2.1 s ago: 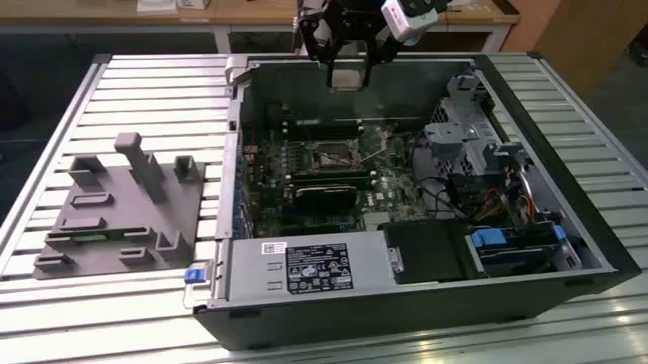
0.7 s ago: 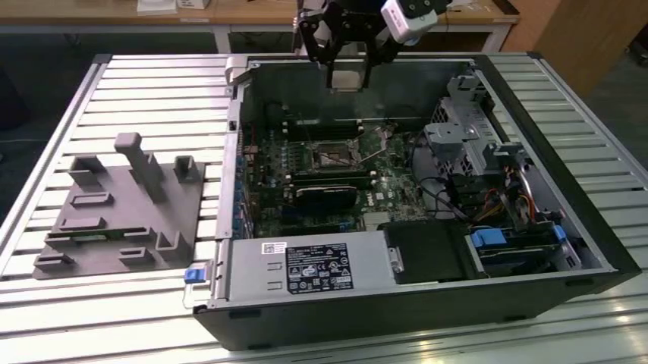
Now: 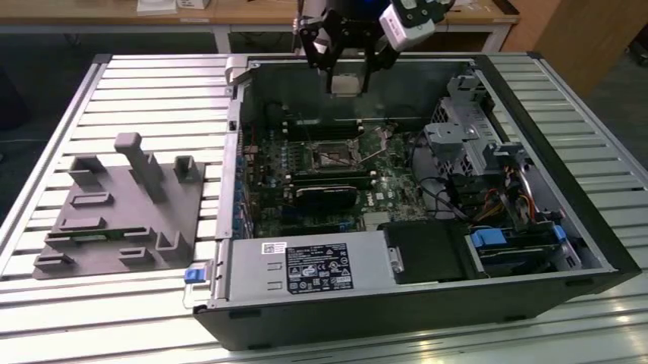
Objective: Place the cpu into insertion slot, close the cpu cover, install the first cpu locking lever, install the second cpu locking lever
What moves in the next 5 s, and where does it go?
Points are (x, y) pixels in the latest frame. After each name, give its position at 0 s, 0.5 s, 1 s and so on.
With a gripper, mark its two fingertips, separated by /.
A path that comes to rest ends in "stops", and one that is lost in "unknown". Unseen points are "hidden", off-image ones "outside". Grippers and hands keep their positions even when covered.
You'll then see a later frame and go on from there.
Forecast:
silver square CPU: (345, 86) (345, 89) (345, 92) (345, 95) (345, 98) (344, 101) (344, 103) (344, 106) (343, 109) (343, 112) (343, 115)
gripper: (360, 99)/(331, 100) (360, 102)/(331, 103) (359, 105)/(331, 106) (359, 108)/(331, 109) (358, 111)/(331, 111) (358, 113)/(330, 114) (358, 115)/(330, 116) (357, 118)/(330, 118) (357, 120)/(330, 121) stops

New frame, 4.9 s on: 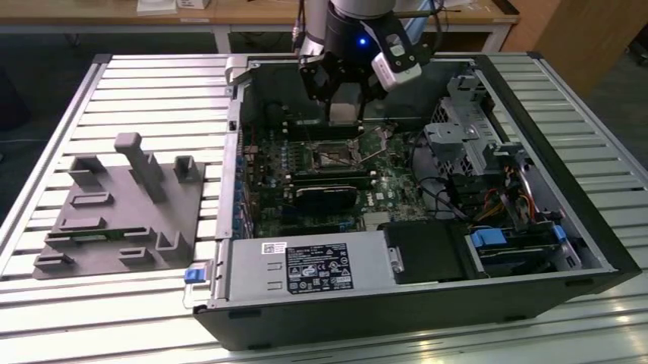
silver square CPU: (343, 114) (343, 117) (342, 121) (342, 124) (341, 127) (341, 131) (340, 134) stops
gripper: (356, 124)/(330, 125) (356, 127)/(330, 128) (356, 130)/(329, 131) (355, 134)/(329, 135) (354, 137)/(329, 138) (353, 140)/(328, 141) (353, 143)/(328, 144) stops

